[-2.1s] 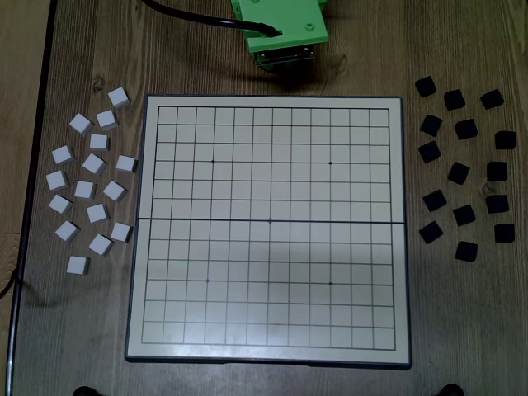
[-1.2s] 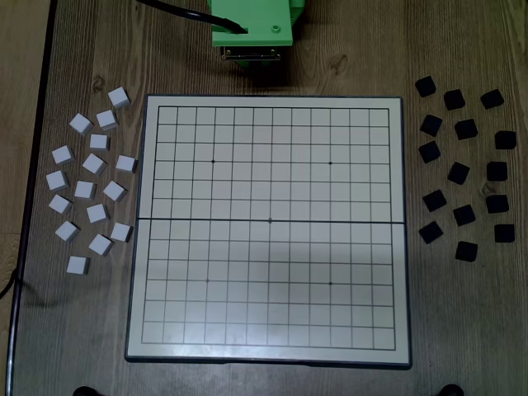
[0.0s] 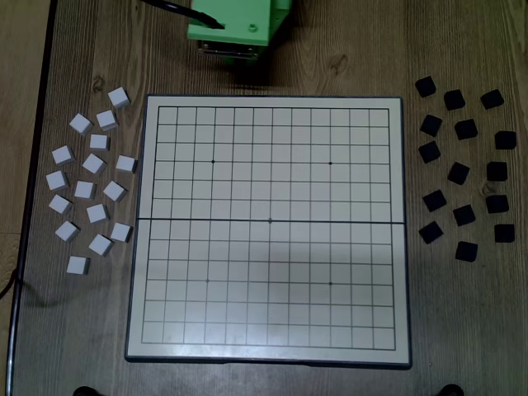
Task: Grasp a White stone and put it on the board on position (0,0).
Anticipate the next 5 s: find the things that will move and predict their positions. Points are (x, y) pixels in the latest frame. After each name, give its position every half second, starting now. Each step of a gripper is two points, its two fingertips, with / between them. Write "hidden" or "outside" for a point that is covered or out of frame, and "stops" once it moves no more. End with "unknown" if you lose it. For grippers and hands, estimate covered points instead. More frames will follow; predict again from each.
gripper: (239, 26)/(241, 27) (229, 23)/(230, 24) outside outside outside (115, 26)/(116, 26) (115, 44)/(116, 44) (123, 69)/(124, 69) (113, 86)/(126, 84) (115, 93)/(132, 89) (115, 93)/(132, 89)

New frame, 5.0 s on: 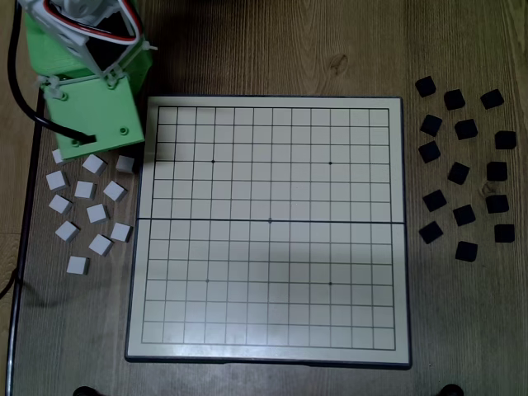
gripper: (115, 93)/(132, 89) (118, 94)/(134, 90) (121, 96)/(137, 92) (123, 96)/(139, 92) (123, 94)/(138, 90) (119, 99)/(133, 95) (119, 98)/(132, 95) (121, 94)/(135, 91) (125, 90)/(139, 87) (126, 86)/(139, 82) (127, 82)/(129, 82)

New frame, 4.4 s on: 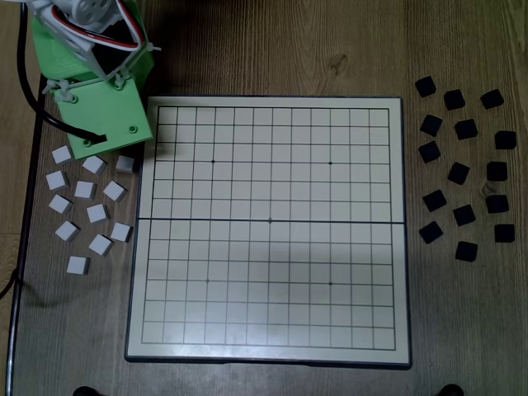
gripper: (128, 87)/(140, 83) (127, 82)/(130, 81) (125, 84)/(128, 84) (116, 93)/(118, 92) (116, 92)/(118, 92) (98, 95)/(100, 95) (62, 85)/(64, 85) (109, 68)/(112, 68) (172, 63)/(174, 64) (220, 100)/(223, 100) (243, 141)/(246, 141)

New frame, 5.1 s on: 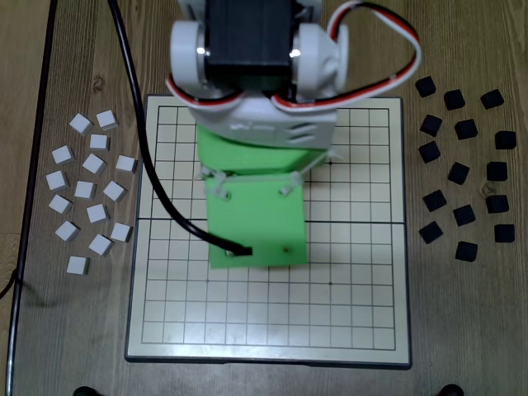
gripper: (247, 148)/(250, 148) (255, 179)/(258, 179) (263, 198)/(266, 198) (264, 203)/(266, 202) (254, 208)/(257, 208) (254, 219)/(256, 219) (255, 211)/(257, 211) (251, 206)/(254, 206) (251, 200)/(254, 200) (257, 201)/(284, 199) (261, 203)/(277, 201)

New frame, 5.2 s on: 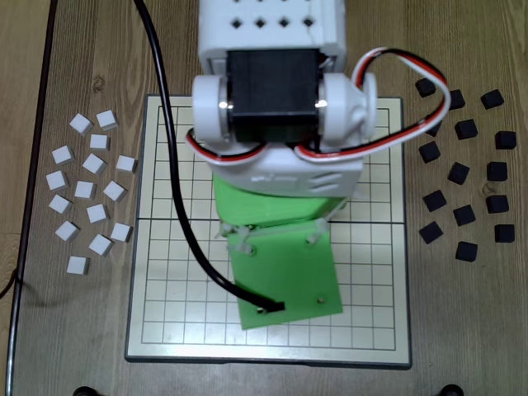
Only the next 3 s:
gripper: (261, 203)/(274, 201) (261, 194)/(275, 192) (251, 72)/(255, 72) (253, 45)/(255, 45) (255, 44)/(256, 44) (256, 38)/(258, 38) (262, 29)/(263, 29)

